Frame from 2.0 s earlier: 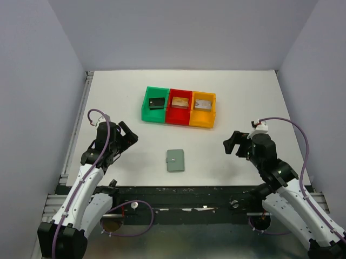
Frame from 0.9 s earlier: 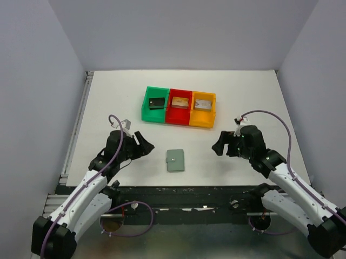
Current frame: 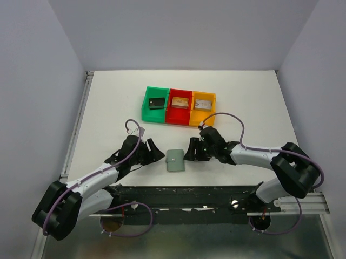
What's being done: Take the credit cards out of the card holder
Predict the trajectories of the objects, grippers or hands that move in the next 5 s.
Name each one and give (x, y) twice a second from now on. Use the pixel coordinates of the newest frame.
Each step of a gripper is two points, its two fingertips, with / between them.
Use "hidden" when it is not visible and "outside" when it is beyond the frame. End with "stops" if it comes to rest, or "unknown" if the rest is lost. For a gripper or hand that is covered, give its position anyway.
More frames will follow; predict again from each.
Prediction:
robot's left gripper: (156, 157)/(164, 155) (161, 159)/(168, 158) (167, 163)/(172, 163) (167, 155)/(173, 155) (170, 142)/(171, 142) (172, 144)/(172, 144) (171, 148)/(171, 148) (167, 155)/(167, 155) (164, 159)/(164, 159) (162, 142)/(163, 142) (167, 143)/(167, 143)
robot's right gripper: (184, 158)/(193, 158) (179, 156)/(185, 156) (180, 154)/(184, 153) (186, 152)/(193, 150) (187, 171)/(188, 171) (184, 171)/(184, 171) (185, 168)/(185, 168) (190, 162)/(190, 162) (189, 153)/(190, 152) (192, 162)/(193, 162) (188, 171)/(188, 171)

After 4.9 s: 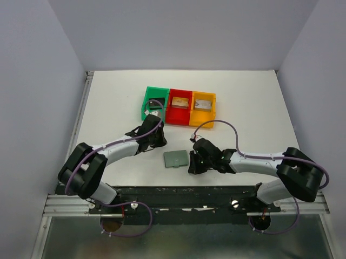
grey-green card holder: (176, 159) (176, 159) (176, 159) (177, 159) (177, 159) (176, 159) (176, 159) (182, 157) (190, 159) (190, 152) (185, 152)
robot's left gripper: (167, 142)/(167, 142) (168, 148)/(168, 148) (168, 155)/(168, 155) (165, 160)/(165, 160) (164, 158)/(164, 158) (166, 159)/(166, 159) (167, 159)/(167, 159) (164, 153)/(164, 153) (155, 147)/(164, 146) (159, 147)/(169, 146) (165, 141)/(173, 144)
robot's right gripper: (189, 171)/(189, 171) (186, 167)/(186, 167) (187, 156)/(188, 156) (188, 153)/(193, 152) (186, 161)/(193, 161) (182, 163)/(185, 164) (182, 164)/(182, 164) (187, 161)/(187, 161) (193, 163)/(193, 163) (193, 156)/(193, 156) (189, 157)/(189, 157)

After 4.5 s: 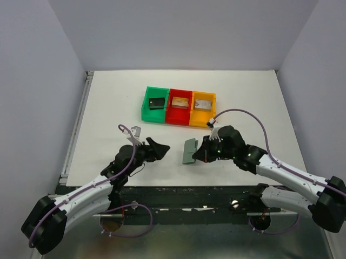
grey-green card holder: (190, 151) (185, 152) (180, 152) (178, 153) (178, 155) (177, 154) (177, 156) (175, 152) (173, 145) (170, 144) (171, 146)
robot's left gripper: (160, 147)/(169, 146) (165, 141)/(173, 144) (170, 143)/(173, 148) (173, 144)/(174, 149) (173, 145)/(174, 148) (171, 144)/(172, 150) (171, 146)/(172, 147) (170, 146)/(170, 146) (169, 136)/(169, 136) (165, 134)/(165, 134) (168, 138)/(168, 138)
robot's right gripper: (193, 156)/(193, 156) (189, 157)/(189, 157) (185, 157)/(185, 157) (185, 159)/(185, 159) (185, 160)/(185, 160) (186, 161)/(186, 161) (186, 161)/(186, 161) (187, 162)/(189, 158) (188, 145)/(195, 140) (182, 146)/(191, 140) (177, 145)/(185, 138)

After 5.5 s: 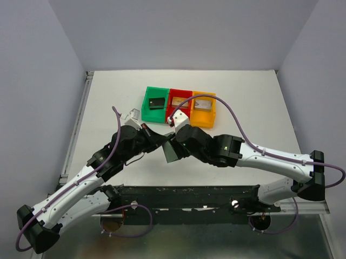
grey-green card holder: (171, 147) (171, 148) (171, 148) (171, 148) (173, 148) (176, 148) (178, 148) (179, 145) (180, 144) (179, 148) (179, 151)
robot's left gripper: (167, 138)/(167, 138) (168, 139)/(168, 139) (167, 138)/(167, 138) (166, 138)/(166, 138) (165, 138)/(165, 138) (165, 138)/(165, 138) (174, 140)/(174, 140) (172, 133)/(172, 133) (174, 135)/(174, 135) (175, 140)/(175, 140) (174, 142)/(174, 142)
robot's right gripper: (173, 146)/(182, 139) (173, 146)/(179, 141) (175, 145)/(175, 144) (175, 144)/(175, 144) (183, 142)/(183, 142) (192, 140)/(195, 139) (182, 147)/(193, 138) (191, 147)/(198, 141) (192, 147)/(200, 141) (198, 144)/(207, 137) (189, 147)/(197, 139)

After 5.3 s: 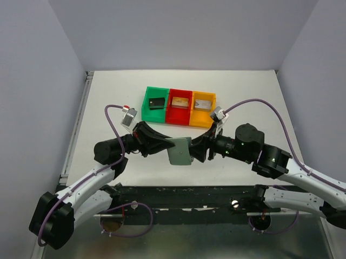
grey-green card holder: (180, 151) (180, 152) (187, 147) (187, 147) (189, 146) (187, 146) (185, 146) (183, 144) stops
robot's left gripper: (174, 142)/(174, 142) (175, 139)/(174, 143) (168, 130)/(172, 138) (176, 141)/(180, 148) (177, 141)/(184, 146) (179, 142)/(183, 145) (177, 143)/(177, 143) (175, 137)/(175, 137) (175, 142)/(175, 142) (173, 141)/(173, 141) (173, 141)/(173, 141)
robot's right gripper: (184, 149)/(190, 142) (186, 149)/(186, 149) (191, 146)/(191, 146) (192, 146)/(192, 146) (193, 144)/(193, 144) (193, 144)/(193, 144) (195, 145)/(195, 145) (188, 148)/(196, 145) (187, 146)/(191, 144) (191, 145)/(197, 142) (195, 144)/(200, 142)

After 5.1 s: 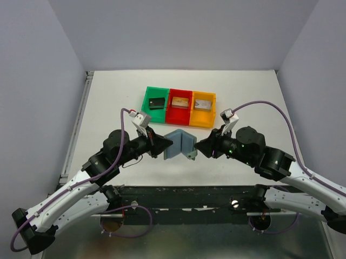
grey-green card holder: (180, 144) (182, 145) (182, 145) (183, 146) (186, 147) (179, 154) (180, 154) (180, 155) (180, 156) (182, 156) (183, 156)
robot's left gripper: (173, 141)/(173, 141) (173, 142)/(173, 142) (173, 141)/(179, 146) (175, 142)/(181, 147) (176, 144)/(177, 145) (174, 146)/(174, 147) (174, 145)/(175, 145) (170, 144)/(170, 144) (161, 144)/(171, 146) (166, 148)/(167, 148) (174, 153)/(176, 153)
robot's right gripper: (195, 144)/(200, 142) (191, 146)/(196, 144) (191, 145)/(191, 145) (191, 146)/(191, 146) (192, 146)/(192, 146) (190, 149)/(198, 145) (182, 150)/(194, 144) (188, 150)/(188, 150) (189, 156)/(189, 156) stops

